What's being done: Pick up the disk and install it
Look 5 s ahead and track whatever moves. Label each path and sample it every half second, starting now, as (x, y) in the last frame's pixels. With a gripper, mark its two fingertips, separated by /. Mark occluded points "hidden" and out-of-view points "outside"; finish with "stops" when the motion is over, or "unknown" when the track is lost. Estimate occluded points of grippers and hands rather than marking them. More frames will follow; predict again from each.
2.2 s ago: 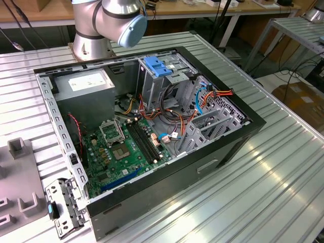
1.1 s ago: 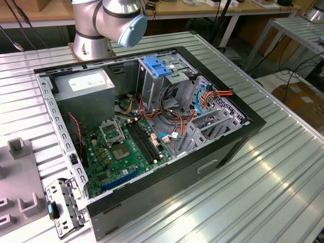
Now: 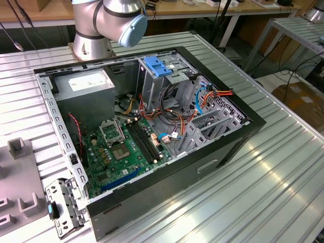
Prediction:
hard disk in blue caddy: hidden hidden hidden hidden hidden hidden hidden (1, 77) (2, 74) (3, 69) (5, 64)

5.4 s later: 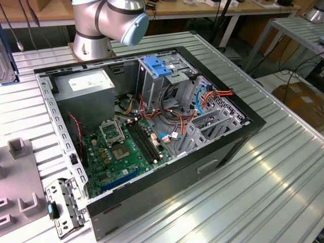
hard disk in blue caddy: (6, 59) (7, 54) (9, 49) (10, 46) (12, 44) (13, 41) (14, 40) (15, 40) (15, 40) (17, 40) (19, 40)

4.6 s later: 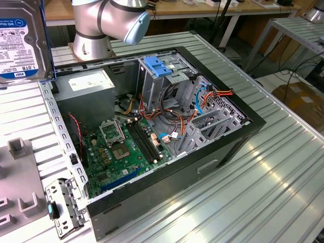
hard disk in blue caddy: (17, 40) (19, 40) (21, 40) (23, 40) (27, 39) (33, 39) (40, 38) (47, 37) (53, 37) (59, 37) (66, 37)
gripper: outside outside outside outside outside (3, 20)/(6, 30) (11, 20)/(14, 29) (20, 19)/(23, 29) (28, 19)/(31, 28) (35, 19)/(39, 28) (42, 18)/(46, 27)

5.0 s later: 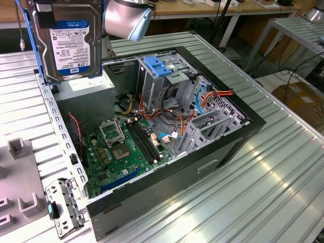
hard disk in blue caddy: (66, 37) (70, 38) (75, 39) (84, 39) (91, 40) (99, 40) (104, 41) (107, 43) (117, 43) (122, 43) (125, 43)
gripper: (42, 18)/(46, 27) (46, 20)/(51, 29) (53, 22)/(57, 31) (60, 22)/(65, 31) (70, 22)/(75, 31) (81, 22)/(86, 31) (85, 24)/(91, 32) (88, 26)/(93, 34) (95, 26)/(100, 34) (105, 26)/(110, 34) (107, 26)/(112, 34)

